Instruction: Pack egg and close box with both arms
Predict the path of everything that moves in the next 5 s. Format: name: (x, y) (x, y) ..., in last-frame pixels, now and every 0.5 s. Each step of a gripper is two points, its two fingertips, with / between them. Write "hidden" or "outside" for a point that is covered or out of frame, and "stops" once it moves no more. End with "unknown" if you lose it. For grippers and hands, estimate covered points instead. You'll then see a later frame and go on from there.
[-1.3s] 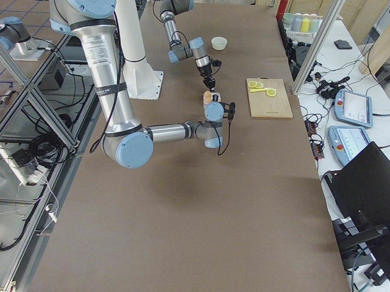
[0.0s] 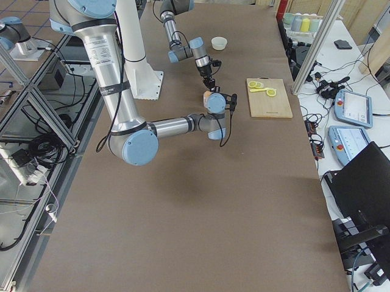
robot's right gripper: (215, 98)/(215, 98) (216, 95)/(216, 95) (216, 90)/(216, 90) (216, 89)/(216, 89) (214, 89)/(214, 90) (213, 89)/(213, 90) (214, 88)/(214, 88) (213, 86)/(213, 87) (213, 84)/(212, 87) (212, 79)/(211, 89) (212, 78)/(210, 89)

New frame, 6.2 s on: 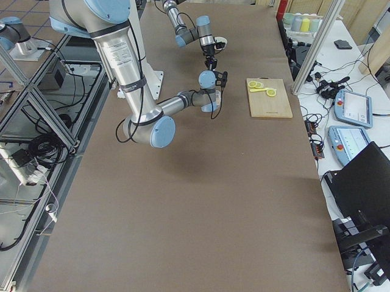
robot's left gripper: (213, 77)/(213, 77) (216, 74)/(216, 74) (231, 55)/(233, 55) (239, 37)/(247, 35) (244, 17)/(250, 16) outside/(243, 2) outside/(229, 4) outside/(222, 2) outside stops
robot's right gripper: (210, 71)/(209, 81) (210, 64)/(208, 76) (201, 49)/(197, 63) (207, 42)/(203, 58) (230, 67)/(230, 84) (238, 114)/(245, 126) (226, 148)/(234, 163) (218, 170)/(221, 190) (211, 183)/(213, 205) (212, 181)/(214, 204) (213, 181)/(215, 203)

